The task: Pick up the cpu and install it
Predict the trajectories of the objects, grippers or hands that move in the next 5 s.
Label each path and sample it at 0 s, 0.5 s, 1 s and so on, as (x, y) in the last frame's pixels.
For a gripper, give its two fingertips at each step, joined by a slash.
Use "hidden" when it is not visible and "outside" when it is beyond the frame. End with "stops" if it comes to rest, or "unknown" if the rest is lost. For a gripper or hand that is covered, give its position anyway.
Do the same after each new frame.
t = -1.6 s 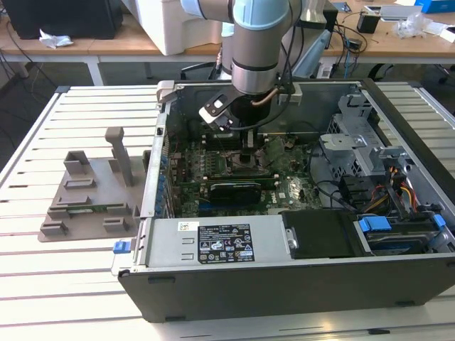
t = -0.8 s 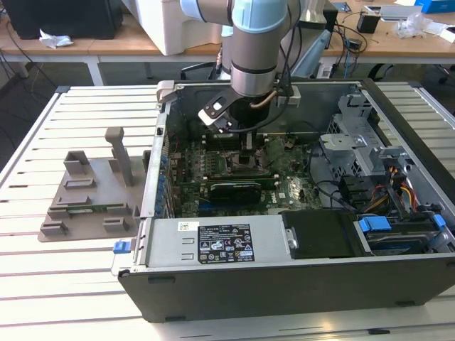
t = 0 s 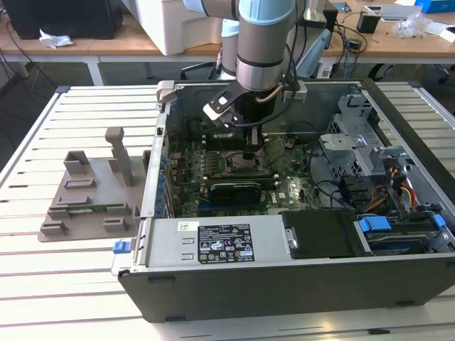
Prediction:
gripper: (248, 157)/(248, 157) (248, 151)/(248, 151) (250, 138)/(250, 138) (251, 128)/(251, 127) (252, 118)/(252, 117) (252, 117)/(252, 117) (252, 117)/(252, 117) (252, 117)/(252, 117) (258, 117)/(258, 117) (261, 117)/(261, 117) (269, 116)/(269, 116)

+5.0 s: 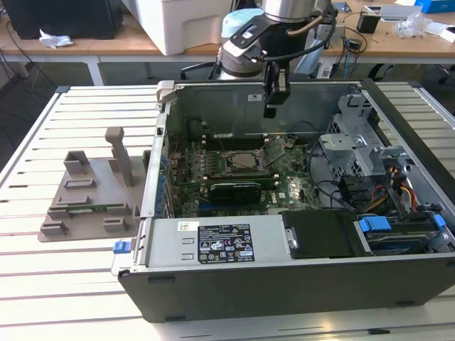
gripper: (269, 116)/(269, 116) (277, 118)/(277, 118) (283, 122)/(283, 122) (288, 122)/(287, 122) (290, 125)/(290, 125) (291, 130)/(291, 130) (291, 133)/(291, 133) (292, 138)/(292, 137) (290, 142)/(290, 142) (286, 143)/(286, 143) (281, 143)/(281, 143)

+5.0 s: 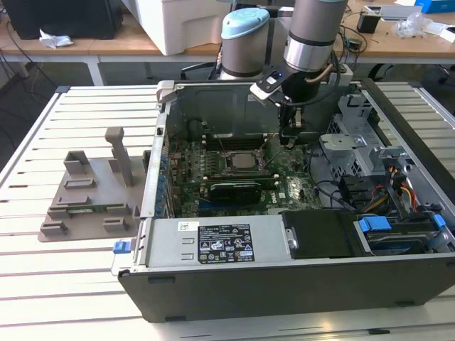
metal CPU socket cover: (271, 151) (268, 150) (265, 149) (262, 149) (257, 152) (247, 159) stops
gripper: (281, 143)/(281, 143) (276, 143)/(276, 143) (274, 143)/(274, 143) (271, 143)/(271, 143) (268, 144)/(268, 143) (265, 144)/(265, 143) (262, 144)/(262, 144) (259, 144)/(259, 144) (256, 145)/(256, 145) (245, 150)/(245, 150) (237, 153)/(237, 153)

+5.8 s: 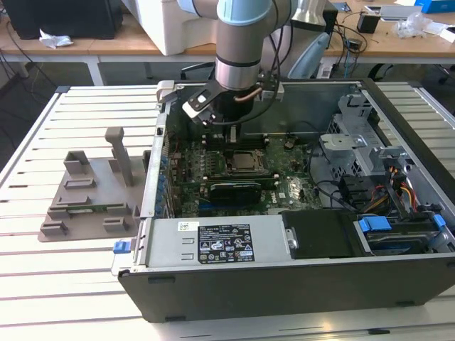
gripper: (227, 156)/(227, 156) (227, 156)/(227, 156) (232, 156)/(232, 156) (247, 156)/(247, 155) (251, 153)/(251, 153) (251, 151)/(251, 151) (250, 151)/(250, 151) (246, 152)/(246, 152) (237, 155)/(237, 155) (229, 158)/(229, 158) (228, 160)/(228, 160)

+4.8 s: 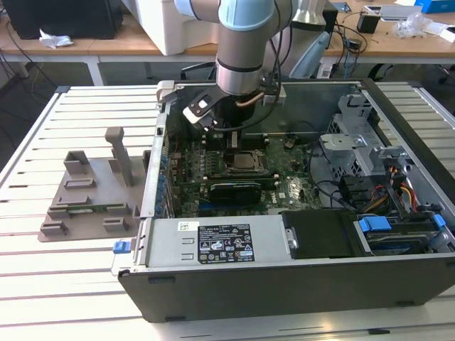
gripper: (228, 160)/(228, 160) (228, 161)/(228, 161) (230, 161)/(230, 161) (234, 160)/(234, 160) (235, 156)/(235, 156) (245, 157)/(245, 157) (247, 151)/(247, 151) (248, 141)/(248, 141) (248, 135)/(248, 134) (249, 132)/(249, 131) (249, 126)/(249, 126)

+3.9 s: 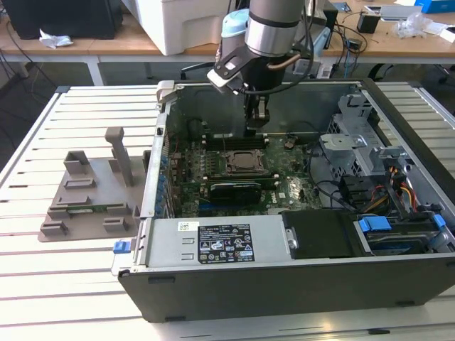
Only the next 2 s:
gripper: (248, 136)/(248, 135) (249, 132)/(249, 132) (249, 127)/(249, 127) (250, 123)/(249, 123) (250, 123)/(250, 122)

